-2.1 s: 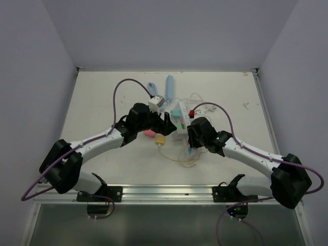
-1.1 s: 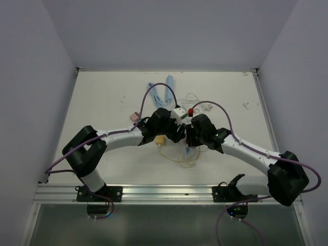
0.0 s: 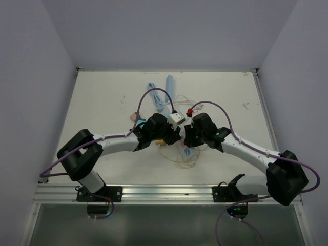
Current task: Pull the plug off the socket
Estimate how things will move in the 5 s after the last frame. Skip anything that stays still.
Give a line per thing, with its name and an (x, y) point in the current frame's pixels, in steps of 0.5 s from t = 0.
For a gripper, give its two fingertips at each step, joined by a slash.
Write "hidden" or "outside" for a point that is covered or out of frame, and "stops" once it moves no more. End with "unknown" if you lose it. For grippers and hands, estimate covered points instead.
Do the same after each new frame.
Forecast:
white power strip: (183, 131) (192, 125) (190, 128) (188, 129) (187, 129) (187, 129) (183, 129) (180, 128) stops
green plug: hidden (185, 122) (182, 125) (181, 126) (180, 127) (180, 127) (176, 127) (173, 127) stops
teal plug with thin cable: (168, 115) (182, 109) (179, 111) (178, 112) (179, 112) (179, 112) (173, 112) (171, 111) (172, 109) stops
robot's left gripper: (177, 134)/(180, 137) (171, 137)/(174, 141) (155, 132)/(161, 134) (154, 127)/(166, 125) (167, 127)/(178, 123) (181, 127)/(183, 126) (176, 128)/(178, 126) (173, 127)/(175, 126) stops
robot's right gripper: (186, 142)/(191, 140) (196, 134)/(201, 133) (194, 139)/(198, 138) (191, 140)/(196, 140) (191, 141)/(195, 140) (191, 141)/(195, 141) (190, 141)/(195, 141) (187, 141)/(191, 141) (183, 133)/(194, 133) (180, 125)/(190, 125) (178, 131)/(182, 131)

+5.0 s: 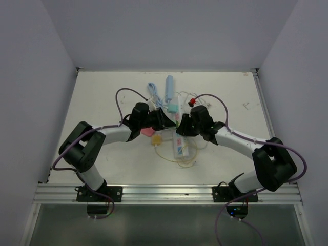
white power strip: (178, 126) (191, 128) (196, 128) (188, 128) (182, 130) (179, 132) (178, 135) (182, 136) (197, 135) (193, 135) (190, 132)
green plug: (173, 124) (166, 121) (158, 124) (156, 130) stops
teal plug with thin cable: (173, 108) (184, 109) (188, 110) (179, 111) (172, 112) (169, 114) (171, 116) (168, 116) (157, 115) (153, 127) (153, 134)
robot's left gripper: (173, 125)/(175, 124) (166, 116)/(169, 116) (154, 127)/(157, 127) (152, 127)/(162, 124) (162, 115)/(171, 113) (170, 115)/(173, 115) (173, 119)/(176, 118) (170, 118)/(173, 118) (158, 116)/(162, 116) (153, 130)/(156, 129) (145, 127)/(156, 125)
robot's right gripper: (178, 131)/(182, 131) (196, 133)/(201, 134) (192, 130)/(197, 130) (188, 133)/(192, 133) (181, 135)/(185, 134) (178, 135)/(182, 134) (171, 128)/(180, 126) (176, 126)/(180, 125) (193, 128)/(198, 128) (188, 127)/(192, 128) (183, 121)/(187, 122)

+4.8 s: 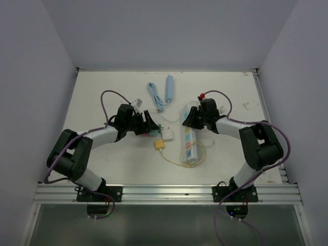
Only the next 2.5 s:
white power strip: (189, 134) (192, 129) stops
robot's left gripper: (150, 130)/(158, 128) (134, 121)/(149, 119) (100, 106)/(119, 104) (64, 111)/(87, 104) (70, 124)/(91, 117) (75, 122)/(96, 115)
robot's right gripper: (184, 124)/(188, 125) (186, 115)/(193, 117) (195, 108)/(210, 111) (232, 100)/(254, 104) (241, 122)/(263, 127) (241, 122)/(263, 126)

